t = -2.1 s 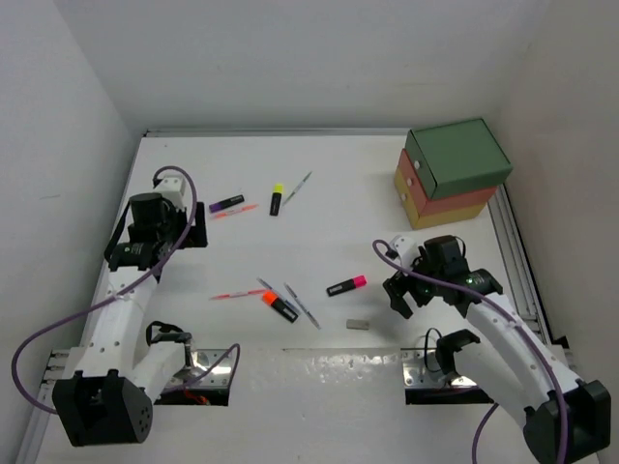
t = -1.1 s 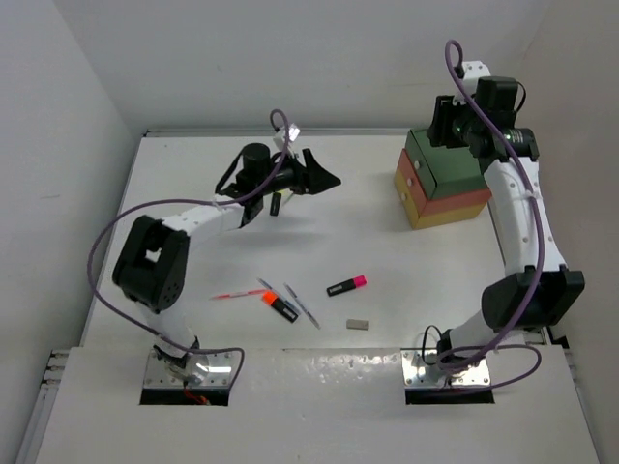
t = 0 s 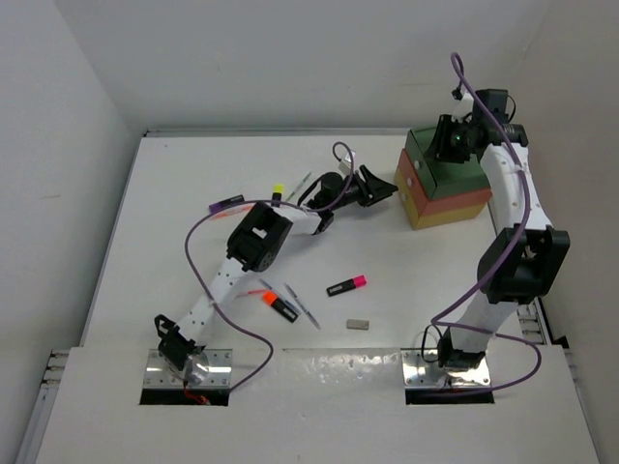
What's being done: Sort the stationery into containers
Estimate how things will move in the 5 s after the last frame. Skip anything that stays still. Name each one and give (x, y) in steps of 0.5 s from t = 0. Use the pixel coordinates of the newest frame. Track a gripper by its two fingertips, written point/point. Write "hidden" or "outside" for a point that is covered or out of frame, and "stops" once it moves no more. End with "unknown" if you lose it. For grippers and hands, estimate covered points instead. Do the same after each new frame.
yellow drawer: (439, 194) (439, 194) (439, 194) (439, 194) (439, 194) (439, 194) (439, 194) (439, 194) (429, 196) (410, 199) (393, 203)
robot's left gripper: (391, 192)/(396, 187) (393, 193)/(399, 187) (400, 198)/(407, 192) (401, 196)/(406, 191) (402, 196)/(406, 192) (403, 194)/(406, 190) (404, 201)/(408, 197) (404, 199)/(408, 195) (398, 200)/(400, 198) (375, 206)/(377, 204) (352, 211)/(354, 208)

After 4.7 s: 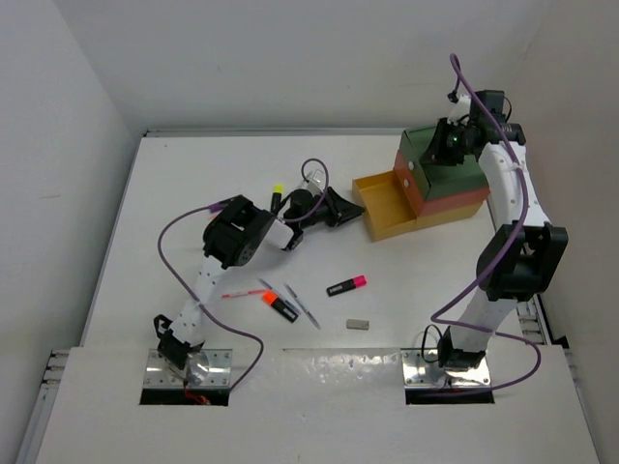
red pen: (238, 295) (238, 295) (238, 295) (238, 295) (238, 295) (238, 295) (238, 295) (240, 293) (244, 265) (273, 218) (281, 202)
robot's left gripper: (360, 211)/(362, 209) (349, 214)/(356, 208) (337, 218)/(351, 208) (294, 181)/(319, 188) (242, 242)/(248, 255) (234, 278)/(237, 288) (238, 286)/(240, 296) (238, 294)/(239, 298) (237, 274)/(238, 277) (276, 214)/(278, 215) (284, 197)/(286, 198)
robot's right gripper: (422, 161)/(423, 161) (421, 161)/(422, 161) (412, 157)/(426, 160) (414, 158)/(438, 162) (398, 180)/(412, 178) (389, 204)/(402, 202) (396, 202)/(409, 201) (400, 201)/(413, 201) (392, 194)/(404, 194) (325, 193)/(336, 193) (287, 185)/(296, 186)

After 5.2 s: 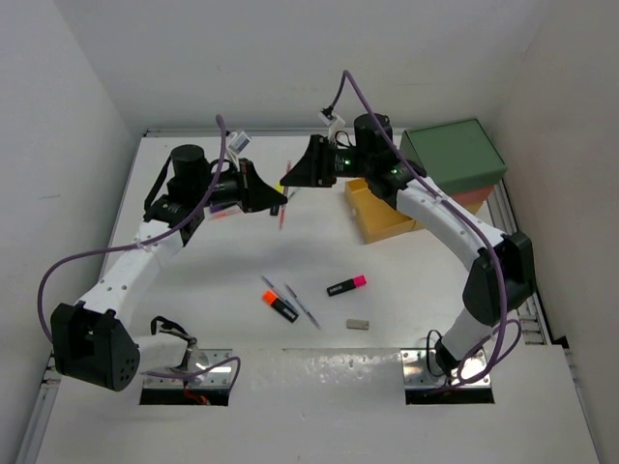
red pen: (284, 195) (329, 191) (377, 188) (380, 204) (369, 214) hidden hidden hidden hidden hidden hidden
grey pen: (302, 305) (302, 305) (302, 305) (302, 305) (302, 305) (302, 305) (302, 305) (304, 285) (314, 212) (323, 181) (330, 173)
robot's left gripper: (285, 197)/(286, 198) (276, 205)/(287, 215) (287, 229)/(292, 249) (295, 243)/(296, 265) (308, 273)/(304, 284) (308, 292)/(303, 300) (309, 302)/(304, 309) (309, 303)/(308, 305) (315, 208)/(316, 211) (323, 178)/(323, 179) (324, 173)/(325, 174)
robot's right gripper: (281, 182)/(288, 182) (306, 177)/(307, 177) (378, 176)/(380, 175) (376, 192)/(384, 187) (370, 171)/(382, 165) (386, 172)/(398, 168) (385, 174)/(397, 170) (383, 174)/(395, 170) (379, 160)/(396, 158) (333, 164)/(347, 161) (323, 163)/(323, 163)

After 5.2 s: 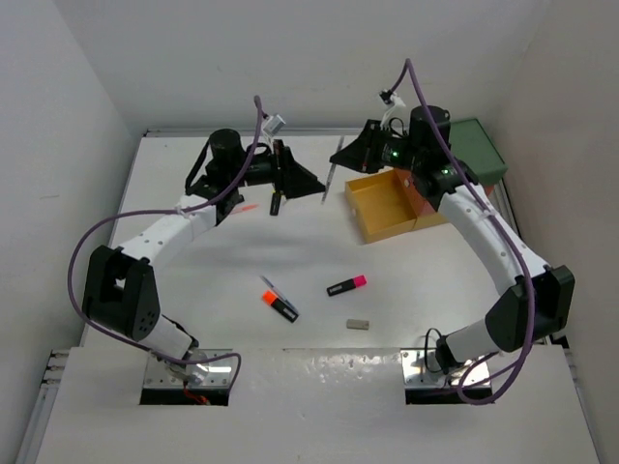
grey pen: (333, 169) (379, 177) (376, 204) (370, 214) stops
blue pen: (280, 295) (280, 295) (280, 295) (280, 295) (280, 295) (281, 295) (286, 284) (299, 251) (315, 208) (346, 165) (379, 189)
robot's left gripper: (316, 177)/(324, 185) (284, 191)/(295, 212) (279, 231)/(280, 251) (286, 255)/(282, 267) (283, 277)/(277, 287) (282, 284)/(276, 294) (282, 288)/(281, 291) (300, 210)/(301, 212) (324, 187)/(324, 188) (314, 171)/(323, 178) (293, 173)/(306, 182)
robot's right gripper: (333, 157)/(334, 157) (378, 164)/(379, 164) (372, 192)/(377, 188) (365, 181)/(380, 175) (371, 182)/(386, 176) (370, 189)/(385, 183) (370, 190)/(384, 185) (366, 171)/(383, 169) (323, 167)/(333, 166) (342, 156)/(343, 156) (376, 175)/(377, 175)

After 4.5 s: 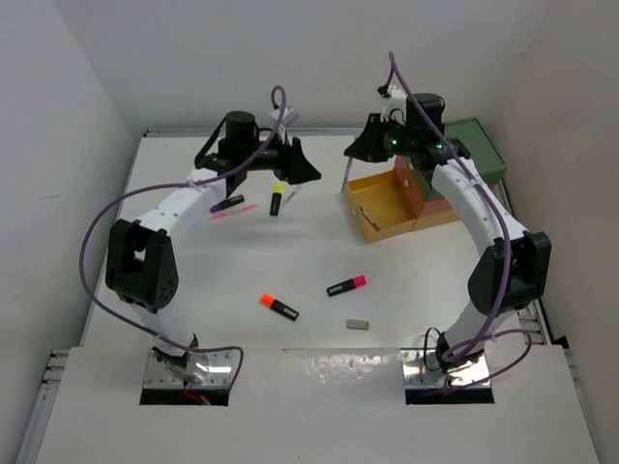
blue pen: (349, 162) (381, 191) (381, 204) (373, 210) (368, 214) stops
pale green pen: (297, 188) (297, 188) (297, 188) (298, 198) (297, 192) (294, 163) (308, 162) (374, 160) (376, 198) (375, 208) (375, 208)
orange-red pen: (234, 212) (234, 212) (234, 212) (234, 212) (234, 212) (234, 212) (234, 212) (234, 212) (234, 212) (235, 215) (243, 221)
robot's left gripper: (311, 168)/(321, 175) (293, 175)/(306, 184) (292, 183)/(304, 192) (297, 192)/(299, 194) (295, 193)/(297, 193) (292, 171)/(293, 171) (278, 172)/(288, 177) (229, 178)/(247, 190) (227, 193)/(240, 206) (233, 211)/(240, 219) (238, 233)/(239, 234)
robot's right gripper: (346, 152)/(347, 152) (376, 177)/(378, 177) (376, 193)/(379, 192) (363, 195)/(378, 188) (353, 159)/(374, 159) (297, 144)/(311, 147) (299, 152)/(301, 152) (366, 153)/(368, 151) (372, 194)/(378, 189) (368, 191)/(378, 184) (355, 176)/(368, 169)

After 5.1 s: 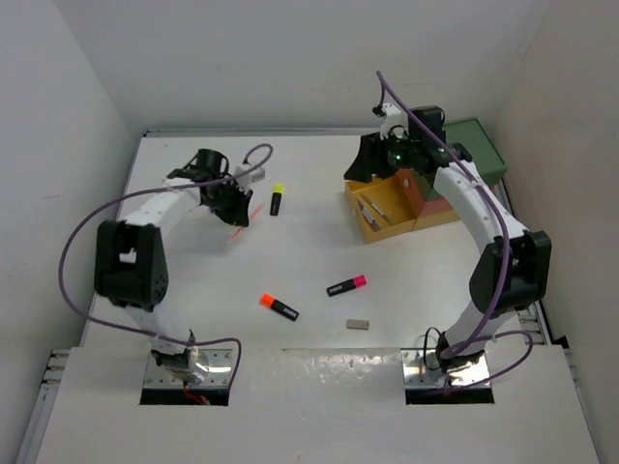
yellow drawer: (389, 205) (389, 205) (389, 205) (389, 205) (389, 205) (389, 205) (389, 205) (389, 205) (394, 204) (406, 200) (422, 198)
grey pen: (368, 217) (368, 217) (368, 217) (368, 217) (368, 217) (368, 217) (368, 217) (368, 217) (371, 215) (380, 212) hidden
blue pen: (368, 214) (368, 214) (368, 214) (368, 214) (368, 214) (368, 214) (368, 214) (368, 214) (371, 213) (380, 210) hidden
pale green pen: (375, 208) (375, 208) (375, 208) (375, 208) (377, 208) (377, 208) (377, 208) (377, 208) (381, 207) (391, 203) hidden
orange-red pen: (246, 223) (291, 198) (337, 172) (379, 158) (371, 198) (368, 212) (368, 212) (368, 212) (372, 211) (381, 209) hidden
robot's left gripper: (247, 223)/(248, 224) (288, 187)/(289, 188) (280, 185)/(289, 192) (249, 184)/(261, 191) (270, 186)/(282, 194) (310, 196)/(311, 196) (325, 197)/(325, 197) (337, 199)/(337, 199) (356, 206)/(356, 206) (371, 201)/(371, 201) (392, 198)/(392, 198)
robot's right gripper: (345, 176)/(359, 170) (291, 169)/(303, 166) (299, 162)/(300, 162) (373, 146)/(374, 145) (371, 187)/(386, 176) (396, 130)/(409, 124) (419, 145)/(423, 144) (421, 150)/(425, 149) (423, 152)/(426, 151) (422, 154)/(425, 153) (421, 160)/(423, 160)

